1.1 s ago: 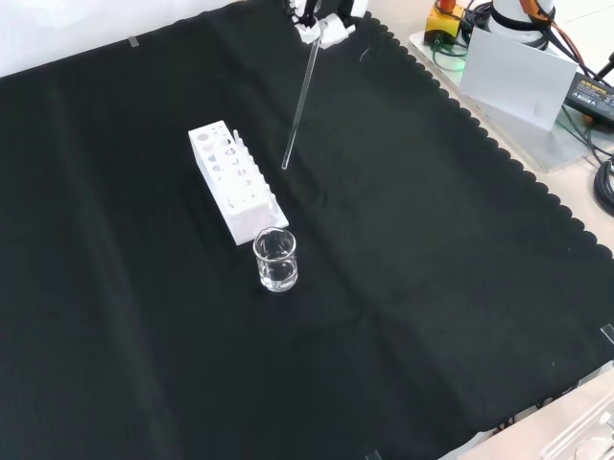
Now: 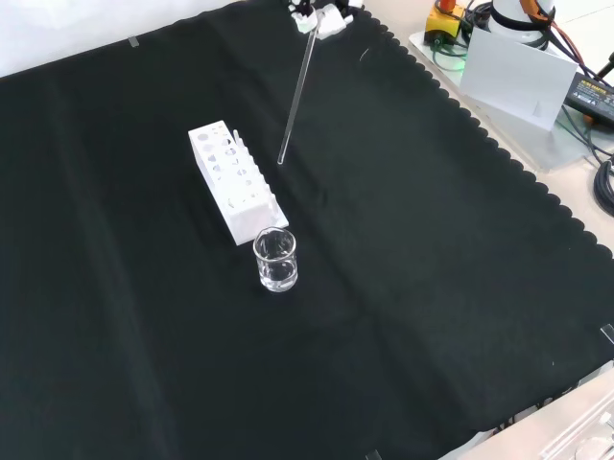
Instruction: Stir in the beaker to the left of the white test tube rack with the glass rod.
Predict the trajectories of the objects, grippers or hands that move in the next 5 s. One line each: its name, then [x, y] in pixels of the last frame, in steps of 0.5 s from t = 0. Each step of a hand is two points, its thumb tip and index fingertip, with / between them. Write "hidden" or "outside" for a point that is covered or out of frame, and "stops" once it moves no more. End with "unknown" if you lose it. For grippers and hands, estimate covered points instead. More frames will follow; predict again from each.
glass stirring rod: [299, 88] [298, 99] [298, 125] [296, 149] [289, 162] [282, 170] [276, 174] [275, 188] [273, 200] [277, 211] [281, 220]
five-fingered robot hand: [323, 27]/[308, 25] [320, 35]/[306, 35] [319, 61]/[305, 61] [315, 87]/[299, 88] [304, 102]/[290, 104] [296, 112]/[281, 115] [289, 118]/[274, 121] [287, 133]/[271, 136] [285, 147]/[270, 150] [288, 161]/[273, 165] [290, 171]/[276, 177]

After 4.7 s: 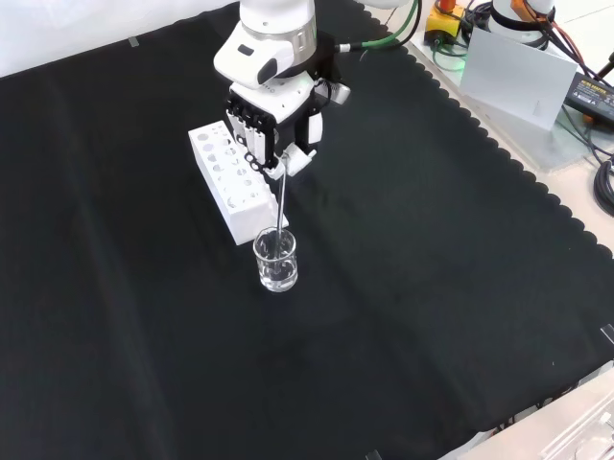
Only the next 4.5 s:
glass stirring rod: [281, 216] [281, 222] [267, 213] [274, 207] [284, 218] [280, 214] [276, 210] [273, 209] [272, 212] [272, 215]
five-fingered robot hand: [291, 167]/[276, 172] [290, 174]/[275, 180] [276, 164]/[262, 169] [284, 155]/[270, 161] [293, 170]/[278, 175] [288, 165]/[274, 171] [284, 161]/[269, 167] [281, 159]/[267, 165] [281, 162]/[266, 169] [280, 166]/[266, 172]

